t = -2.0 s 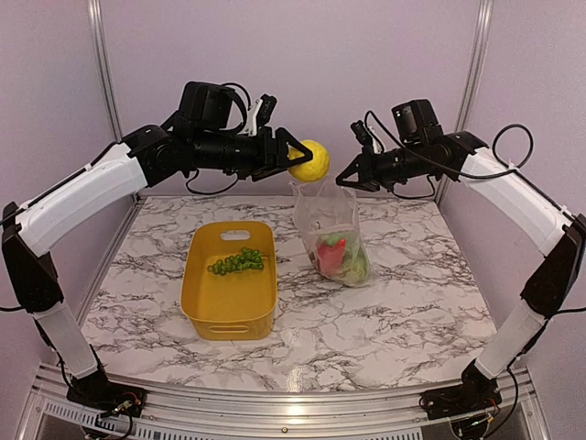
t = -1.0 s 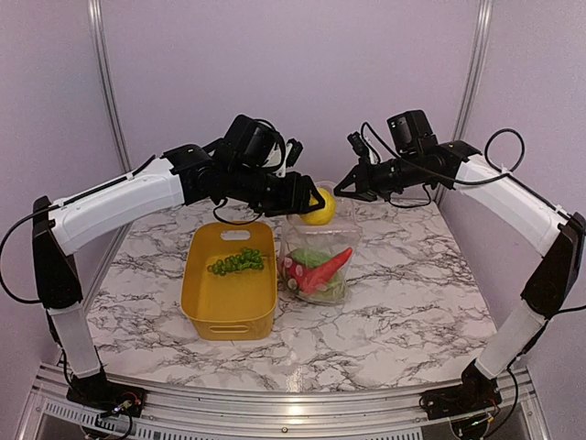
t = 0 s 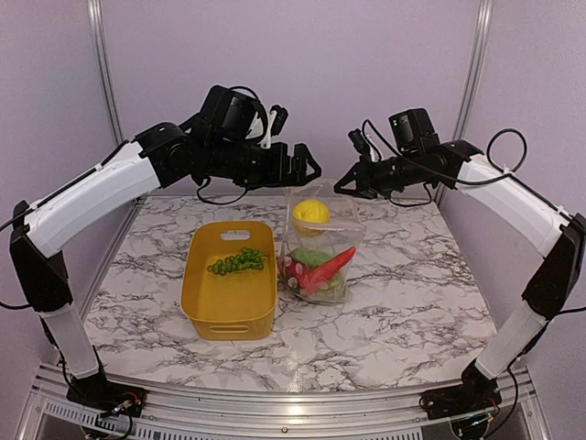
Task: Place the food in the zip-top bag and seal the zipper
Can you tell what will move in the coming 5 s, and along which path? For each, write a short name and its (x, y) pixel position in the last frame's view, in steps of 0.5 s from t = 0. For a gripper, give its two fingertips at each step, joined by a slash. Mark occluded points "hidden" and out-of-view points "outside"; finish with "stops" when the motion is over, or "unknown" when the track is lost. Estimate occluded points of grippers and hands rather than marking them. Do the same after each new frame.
yellow lemon: (311, 217) (327, 241) (332, 242) (339, 233) (349, 228) (360, 235) (353, 246) stops
clear zip-top bag: (320, 246) (326, 235) (328, 230) (339, 222) (349, 215) (356, 223) (353, 237) stops
red-orange carrot: (327, 270) (333, 259) (336, 253) (348, 246) (357, 243) (364, 253) (362, 267) stops
robot's left gripper: (281, 177)/(319, 173) (276, 188)/(303, 183) (309, 201)/(310, 200) (324, 196)/(328, 195) (276, 191)/(307, 189) (222, 221)/(249, 223) (220, 241)/(243, 252) (224, 250)/(240, 265) (229, 254)/(244, 267) (231, 256)/(242, 267) (233, 260)/(235, 262)
robot's right gripper: (335, 189)/(335, 189) (339, 176)/(339, 176) (340, 175)/(340, 175) (349, 177)/(349, 177) (363, 162)/(363, 162) (354, 192)/(354, 192) (354, 196)/(354, 196) (354, 198)/(354, 198) (351, 196)/(351, 196) (348, 197)/(348, 197) (345, 198)/(345, 198)

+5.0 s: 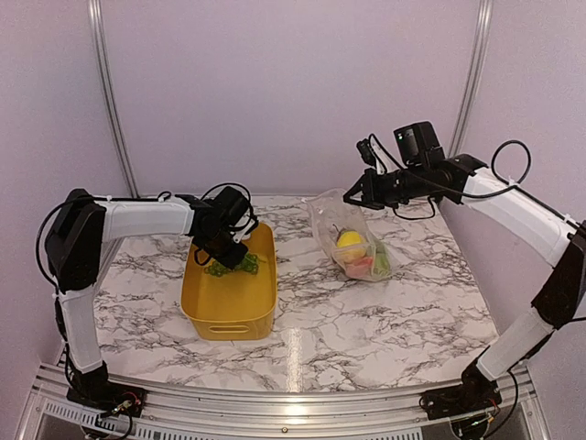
yellow lemon: (351, 247) (345, 247) (334, 243) (330, 241) (324, 243) (316, 246) (313, 247) (314, 247) (317, 245) (311, 255) (300, 282)
bunch of green grapes: (233, 264) (244, 264) (244, 258) (240, 232) (259, 179) (301, 164) (332, 179) (336, 195) (337, 243) (333, 266) (327, 291)
clear zip-top bag: (349, 238) (346, 238) (342, 236) (340, 235) (337, 234) (333, 237) (331, 242) (332, 241) (335, 237) (333, 246) (331, 268)
red-orange carrot: (359, 267) (354, 266) (347, 262) (344, 260) (343, 262) (341, 265) (341, 267) (343, 267) (346, 267) (346, 276) (350, 297)
robot's left gripper: (233, 259)/(235, 261) (240, 260)/(241, 260) (235, 256)/(236, 257) (233, 223)/(234, 223) (236, 159)/(237, 159) (297, 154)/(298, 154) (325, 165)/(325, 165) (315, 182)/(329, 181) (287, 170)/(307, 169) (250, 193)/(270, 207) (281, 230)/(294, 249)
robot's right gripper: (344, 199)/(344, 199) (339, 199)/(339, 199) (335, 196)/(335, 196) (336, 190)/(336, 190) (336, 189)/(336, 189) (341, 181)/(341, 181) (342, 182)/(342, 182) (342, 181)/(342, 181) (341, 179)/(341, 179) (339, 184)/(339, 184) (338, 206)/(338, 206)

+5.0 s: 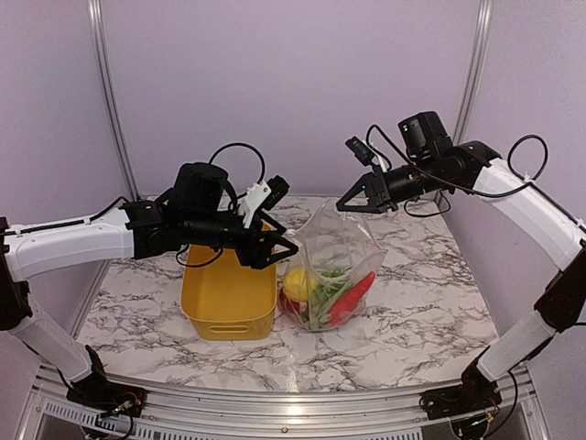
yellow lemon: (299, 284) (299, 286) (301, 272) stops
bunch of green grapes: (326, 293) (326, 294) (326, 283) stops
clear zip-top bag: (331, 269) (331, 270) (330, 254) (328, 259) stops
red-orange carrot: (351, 299) (350, 299) (352, 276) (351, 276) (351, 276) (351, 275) (351, 274) (355, 276) stops
robot's left gripper: (284, 232)/(297, 251) (303, 243)/(307, 249) (299, 219)/(301, 220) (291, 220)/(294, 221) (286, 220)/(287, 221) (286, 222)/(288, 223) (272, 220)/(280, 226) (277, 200)/(285, 209) (294, 214)/(297, 219) (294, 214)/(295, 217) (294, 213)/(294, 213)
robot's right gripper: (338, 207)/(338, 207) (333, 203)/(337, 204) (337, 187)/(345, 188) (296, 215)/(307, 211) (301, 217)/(307, 215) (294, 219)/(303, 216) (303, 214)/(303, 214) (306, 217)/(306, 217) (307, 221)/(307, 221) (311, 217)/(311, 217) (316, 213)/(316, 213)

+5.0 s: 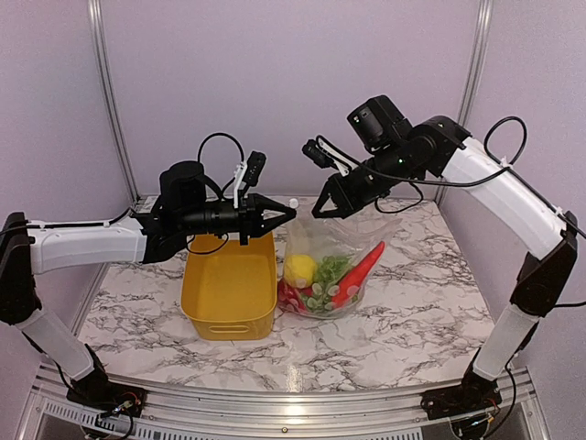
yellow lemon: (299, 270) (297, 276) (295, 280) (295, 280) (295, 280) (293, 279) (287, 275) (282, 271) (274, 267) stops
bunch of green grapes: (327, 280) (323, 289) (320, 296) (320, 296) (320, 296) (317, 295) (309, 291) (302, 287) (292, 281) stops
clear zip-top bag: (331, 260) (328, 269) (326, 274) (326, 274) (326, 274) (323, 273) (313, 271) (304, 269) (292, 265) stops
yellow plastic bin: (230, 280) (230, 280) (230, 280) (230, 280) (230, 280) (228, 280) (223, 280) (218, 279) (212, 277) stops
red-orange carrot: (356, 276) (348, 294) (342, 308) (342, 308) (342, 309) (338, 307) (328, 301) (319, 296) (308, 290) (304, 288) (304, 286)
robot's left gripper: (294, 213)/(294, 213) (286, 220)/(287, 220) (276, 230)/(276, 230) (276, 231)/(276, 231) (276, 231)/(276, 231) (275, 229)/(275, 229) (268, 221)/(268, 221) (253, 213)/(254, 213) (239, 205)/(239, 205) stops
robot's right gripper: (316, 213)/(316, 213) (299, 199)/(308, 195) (274, 218)/(283, 209) (275, 219)/(282, 212) (274, 224)/(278, 220) (276, 222)/(278, 221) (287, 223)/(289, 222) (302, 229)/(304, 228) (321, 237)/(322, 236) (340, 247)/(341, 246) (343, 254)/(351, 249)

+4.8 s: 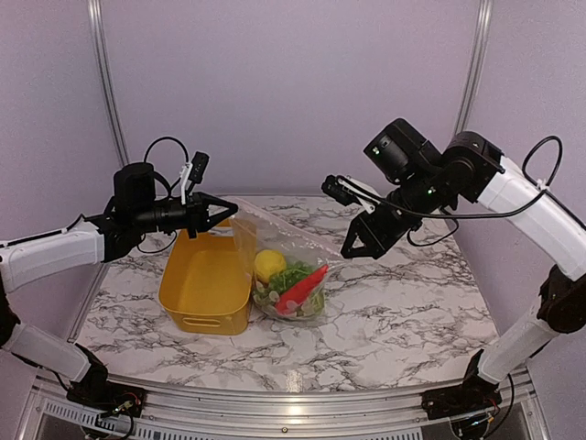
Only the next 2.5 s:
yellow lemon: (270, 266) (276, 256) (311, 208) (317, 224) (303, 248) (288, 269)
bunch of green grapes: (287, 280) (292, 274) (325, 231) (336, 243) (332, 262) (325, 278)
clear zip-top bag: (287, 264) (297, 257) (329, 221) (338, 239) (328, 261) (317, 279)
red-orange carrot: (301, 290) (309, 280) (338, 247) (347, 265) (341, 287) (335, 304)
robot's left gripper: (235, 207)/(235, 207) (261, 190)/(261, 190) (324, 142)/(324, 142) (305, 236)/(305, 237) (284, 244)/(289, 247) (249, 224)/(273, 236)
robot's right gripper: (345, 253)/(346, 252) (348, 182)/(368, 178) (396, 139)/(419, 142) (378, 167)/(397, 171) (369, 165)/(387, 169) (374, 171)/(406, 176)

